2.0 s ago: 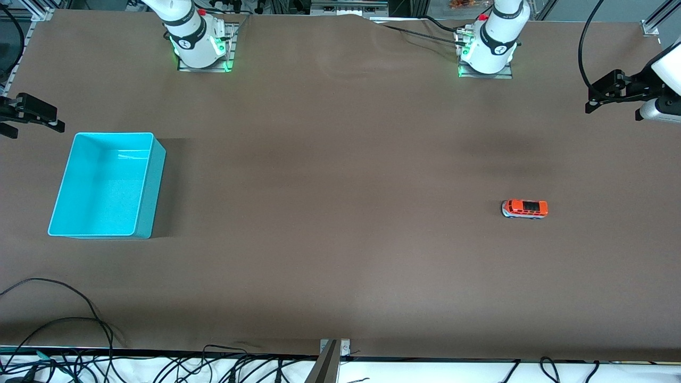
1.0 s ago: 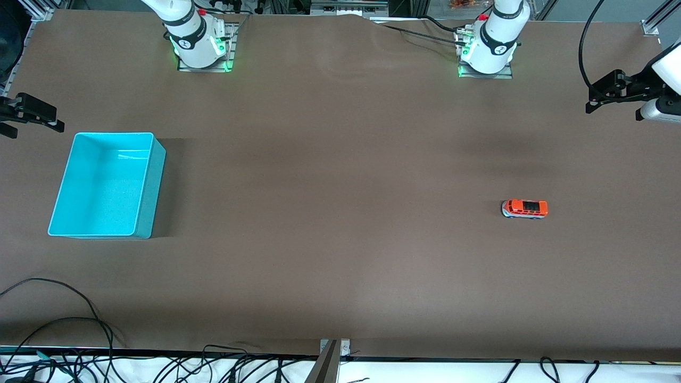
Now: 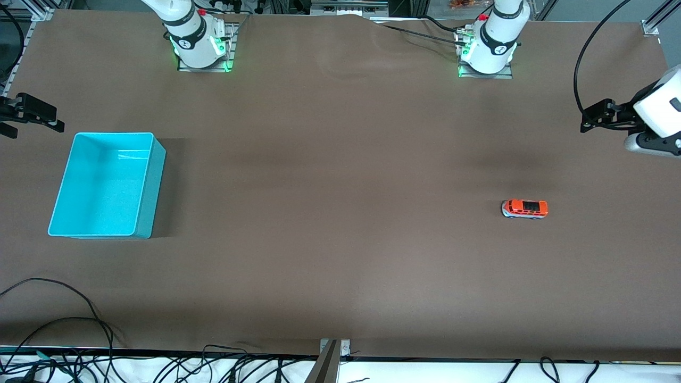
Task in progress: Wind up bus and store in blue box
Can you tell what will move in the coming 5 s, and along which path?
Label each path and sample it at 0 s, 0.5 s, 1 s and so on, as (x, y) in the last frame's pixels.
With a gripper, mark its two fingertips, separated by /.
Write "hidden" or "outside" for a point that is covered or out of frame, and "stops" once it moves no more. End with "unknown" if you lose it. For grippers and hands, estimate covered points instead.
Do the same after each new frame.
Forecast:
robot's left gripper: (585, 127)/(628, 134) (575, 152)/(613, 169) (555, 170)/(585, 192) (546, 175)/(571, 199) (544, 180)/(565, 206) (538, 185)/(551, 213) (535, 185)/(545, 213) (534, 185)/(542, 213) (527, 184)/(533, 211) (531, 192)/(537, 218) (527, 201)/(531, 218)

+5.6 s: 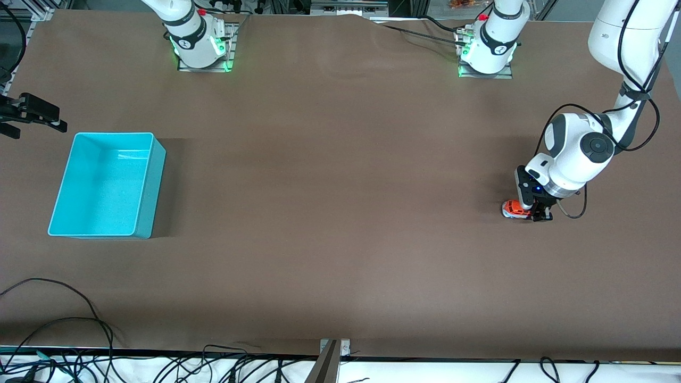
orange toy bus: (525, 210) (531, 210) (552, 209) (582, 207) (597, 205) (605, 204) (605, 204) (604, 204) (595, 203) (558, 204) (459, 205)
robot's left gripper: (527, 203)/(531, 218) (533, 203)/(537, 217) (554, 202)/(558, 216) (587, 200)/(593, 214) (605, 198)/(611, 211) (608, 197)/(615, 211) (609, 198)/(614, 212) (609, 198)/(614, 212) (599, 194)/(607, 218) (603, 192)/(611, 217) (619, 192)/(627, 218)

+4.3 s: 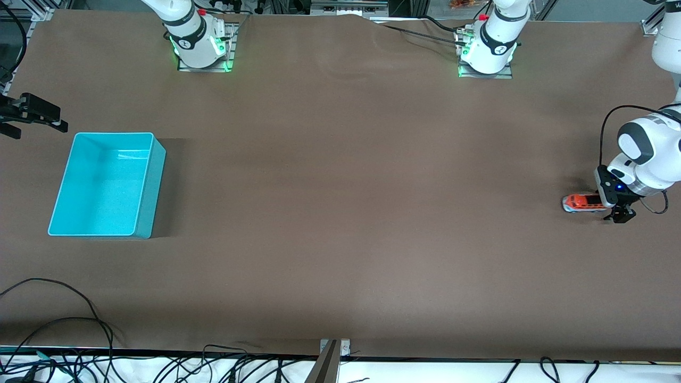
orange toy bus: (586, 203) (515, 204) (374, 207) (232, 210) (177, 212) stops
robot's left gripper: (600, 194)/(608, 218) (613, 189)/(621, 215) (628, 199)/(636, 229) (620, 194)/(632, 225) (624, 191)/(645, 222) (631, 174)/(662, 202) (606, 146)/(645, 168) (605, 148)/(648, 163) (591, 123)/(634, 128) (586, 122)/(628, 125) (592, 124)/(635, 126)
robot's right gripper: (22, 134)/(65, 128) (22, 134)/(65, 128) (22, 134)/(65, 128) (22, 134)/(65, 128) (22, 134)/(65, 128) (22, 134)/(65, 128) (23, 134)/(66, 128) (32, 141)/(73, 135) (49, 146)/(88, 141) (90, 161)/(126, 157) (123, 174)/(156, 173)

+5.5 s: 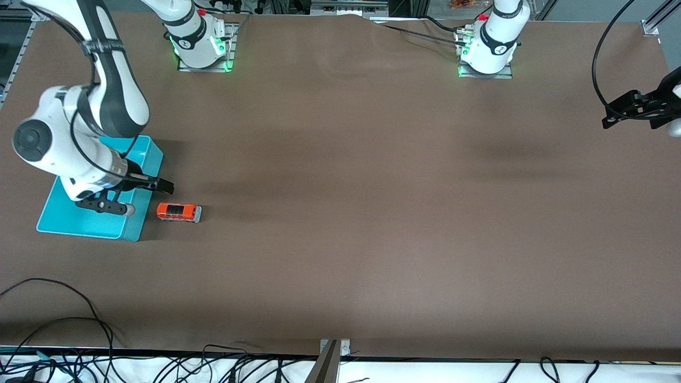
orange toy bus: (179, 213) (179, 213) (179, 213) (179, 213) (179, 213) (180, 214) (179, 213) (179, 212) (165, 202) (143, 187) (121, 177)
robot's right gripper: (141, 185)/(170, 190) (149, 192)/(175, 202) (158, 195)/(179, 211) (166, 198)/(179, 220) (168, 201)/(178, 224) (173, 206)/(179, 221) (174, 207)/(179, 221) (175, 208)/(180, 222) (166, 201)/(173, 215) (146, 180)/(158, 192) (105, 175)/(121, 179)

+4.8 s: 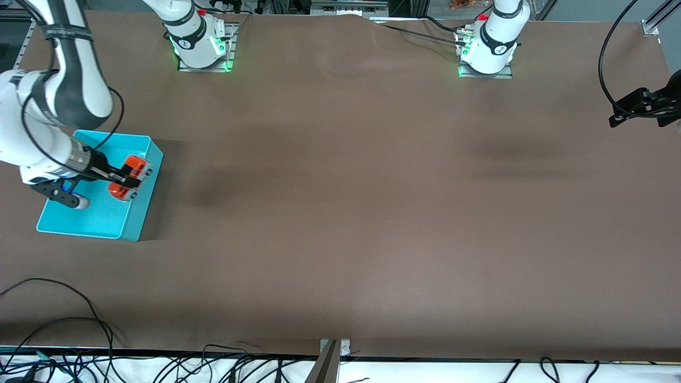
orange toy bus: (130, 178) (108, 177) (103, 182) (111, 185) stops
robot's right gripper: (121, 176)/(136, 183) (88, 172)/(105, 174) (99, 183)/(116, 184) (101, 185)/(118, 186) (97, 183)/(125, 184) (72, 165)/(106, 165) (66, 141)/(102, 141) (88, 130)/(124, 131) (98, 134)/(135, 132) (111, 135)/(151, 132) (101, 135)/(142, 133)

